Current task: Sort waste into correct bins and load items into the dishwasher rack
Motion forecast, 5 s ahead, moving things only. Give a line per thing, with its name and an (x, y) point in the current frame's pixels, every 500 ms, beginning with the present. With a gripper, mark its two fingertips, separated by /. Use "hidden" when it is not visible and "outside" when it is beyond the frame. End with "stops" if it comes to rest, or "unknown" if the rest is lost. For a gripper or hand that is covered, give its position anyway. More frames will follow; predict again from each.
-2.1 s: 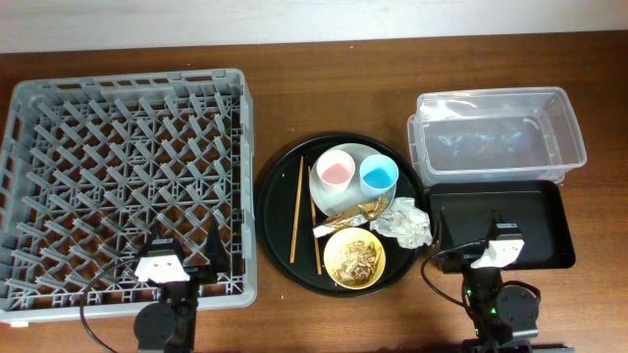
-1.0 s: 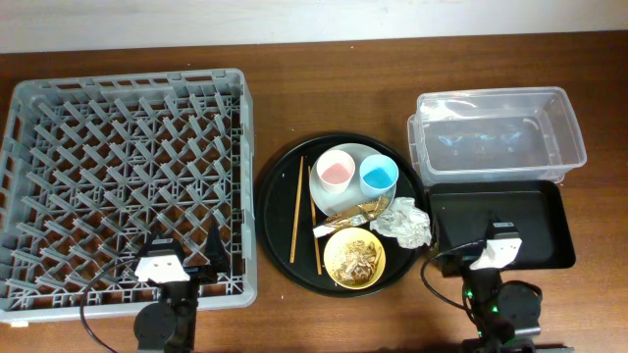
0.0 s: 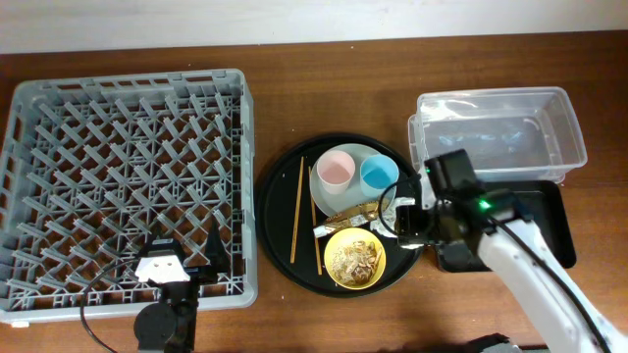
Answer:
crumpled white napkin: (403, 223) hidden hidden hidden (483, 142) stops
gold foil wrapper: (352, 216) (351, 217) (350, 215) (350, 211) (350, 211) (350, 211) hidden hidden hidden (357, 190) (356, 192)
yellow bowl: (354, 258) (352, 260) (351, 261) (351, 261) (351, 261) (351, 261) (362, 257) (380, 251) (387, 249) stops
food scraps: (357, 262) (354, 264) (353, 265) (353, 265) (353, 265) (353, 265) (363, 261) (380, 255) (387, 252) stops
wooden chopstick: (296, 210) (296, 210) (296, 210) (296, 210) (296, 210) (296, 210) (298, 216) (299, 226) stops
wooden chopstick: (315, 221) (315, 221) (315, 221) (315, 221) (315, 221) (315, 221) (317, 224) (320, 231) stops
pink cup: (336, 171) (336, 171) (336, 171) (336, 171) (336, 171) (336, 171) (332, 173) (325, 177) stops
blue cup: (379, 175) (379, 175) (382, 178) (378, 175) (377, 175) (377, 175) (372, 172) (365, 168) (362, 167) (361, 164) (360, 162)
robot's right gripper: (397, 229)/(431, 228) (381, 238)/(409, 232) (403, 232)/(403, 232) (468, 140)/(469, 140) (466, 115)/(513, 135) (329, 190)/(351, 195) (307, 232)/(318, 234) (330, 227)/(345, 231) (314, 216)/(331, 227) (326, 223)/(333, 227) (338, 200)/(357, 211)

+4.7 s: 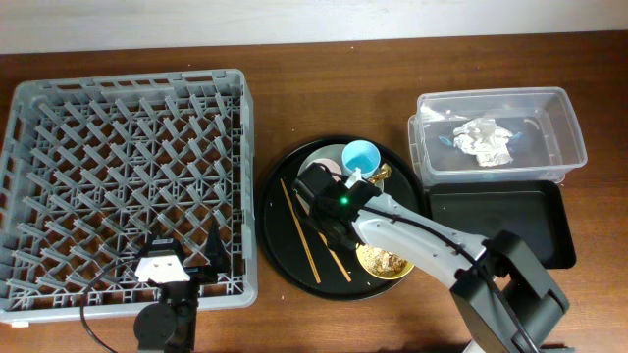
gold foil wrapper: (357, 190) (355, 192) (353, 194) (410, 160) (452, 136) (455, 134) (455, 134) (455, 134) (455, 134) (455, 134) (455, 128)
yellow bowl: (387, 249) (387, 249) (387, 249) (387, 249) (387, 249) (387, 249) (387, 249) (387, 249) (390, 244) (464, 207) (498, 198)
food scraps: (387, 252) (387, 252) (387, 252) (387, 252) (387, 252) hidden (387, 252) (387, 252) (390, 248) (467, 213) (503, 212)
robot's right gripper: (331, 225)/(331, 225) (355, 190)/(369, 203) (350, 190)/(361, 201) (377, 183)/(377, 184) (477, 120)/(500, 156) (392, 245)/(411, 242) (356, 262)/(370, 258) (355, 264)/(365, 260) (361, 260)/(361, 260) (442, 194)/(442, 194) (486, 188)/(486, 188)

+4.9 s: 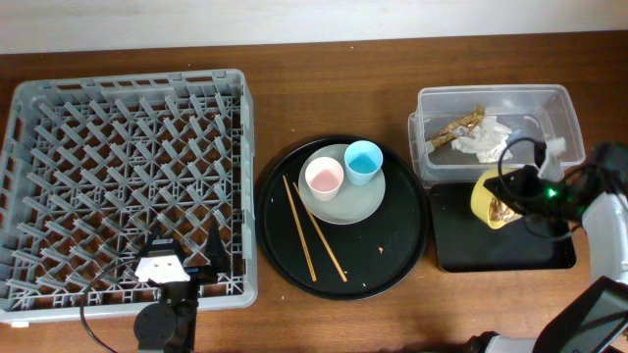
yellow bowl: (498, 198) (498, 201) (493, 206) (485, 213) (438, 229) (383, 244) stops
food scraps: (502, 209) (504, 232) (500, 234) (495, 233) hidden (496, 231) stops
robot's left gripper: (160, 227)/(211, 222) (160, 227)/(211, 222) (160, 227)/(211, 222) (160, 227)/(211, 222) (160, 227)/(211, 222) (160, 227)/(211, 222) (157, 223)/(209, 218) (145, 213)/(207, 221) (259, 208)/(284, 214) (288, 232)/(304, 231) (294, 230)/(304, 229)
robot's right gripper: (486, 184)/(486, 184) (504, 195)/(504, 195) (504, 195)/(504, 195) (497, 199)/(497, 199) (407, 229)/(407, 229) (357, 247)/(376, 243) (303, 245)/(346, 226) (442, 141)/(493, 154) (539, 144)/(587, 175) stops

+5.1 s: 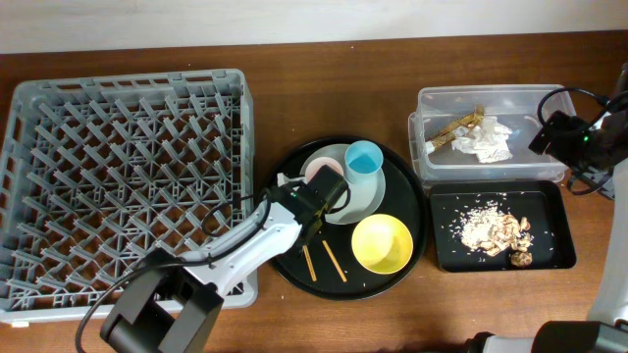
wooden chopstick: (299, 228) (294, 231) (247, 182) hidden hidden hidden hidden hidden hidden hidden hidden
wooden chopstick: (320, 231) (320, 231) (320, 231) (320, 231) (320, 231) (320, 231) (317, 233) (312, 234) (245, 157) (230, 155) (233, 169)
robot's left gripper: (293, 232)/(303, 231) (301, 235)/(303, 234) (237, 169)/(237, 169) (234, 170)/(234, 170) (236, 166)/(243, 165) (334, 233)/(351, 231) (320, 253)/(330, 249) (320, 253)/(320, 253) (251, 184)/(251, 184) (228, 177)/(228, 177) (225, 178)/(225, 178)

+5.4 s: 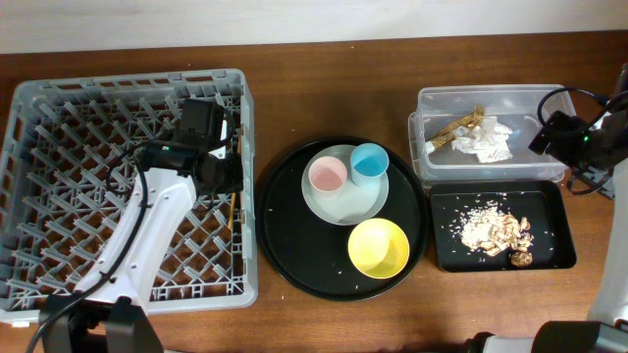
pink cup: (328, 176) hidden hidden hidden (328, 176) hidden hidden hidden hidden hidden (322, 143)
robot's left gripper: (213, 179)/(236, 177) (304, 171)/(319, 174) (346, 181)/(360, 187) (217, 157)/(241, 156) (158, 176)/(194, 167) (151, 171)/(191, 159) (164, 188)/(204, 176) (164, 188)/(204, 176) (164, 188)/(204, 176) (184, 183)/(222, 173) (250, 139)/(255, 168)
robot's right gripper: (539, 144)/(587, 175) (539, 144)/(587, 175) (539, 144)/(587, 175) (526, 134)/(571, 165) (340, 190)/(382, 173) (281, 193)/(316, 164) (294, 191)/(304, 183) (301, 192)/(313, 183) (308, 199)/(321, 189) (303, 166)/(304, 166) (319, 158)/(319, 157)

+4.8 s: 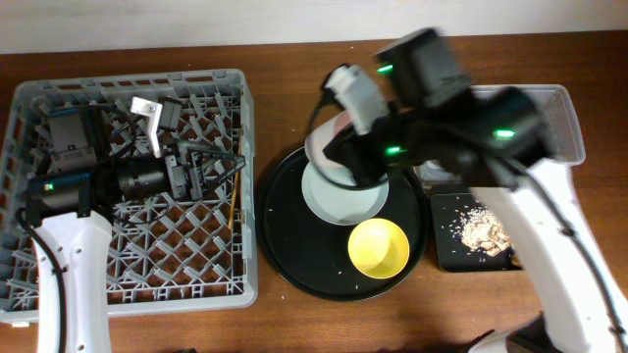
pink cup: (331, 140) (308, 147) (285, 154) (262, 149) (173, 117) (185, 125) (188, 141) (197, 150) stops
robot's left gripper: (225, 149)/(242, 160) (276, 144)/(274, 182) (289, 153)/(285, 195) (273, 148)/(277, 175) (160, 144)/(189, 135) (169, 142)/(195, 131) (167, 157)/(205, 142) (158, 146)/(203, 126) (209, 157)/(246, 149) (212, 151)/(251, 148) (212, 152)/(251, 148)
robot's right gripper: (328, 152)/(328, 152) (306, 162)/(306, 162) (294, 171)/(294, 171) (304, 167)/(309, 139) (385, 120)/(420, 96) (392, 118)/(431, 95) (392, 118)/(431, 95) (392, 118)/(432, 95) (371, 146)/(387, 138) (350, 175)/(366, 167) (357, 171)/(358, 171)

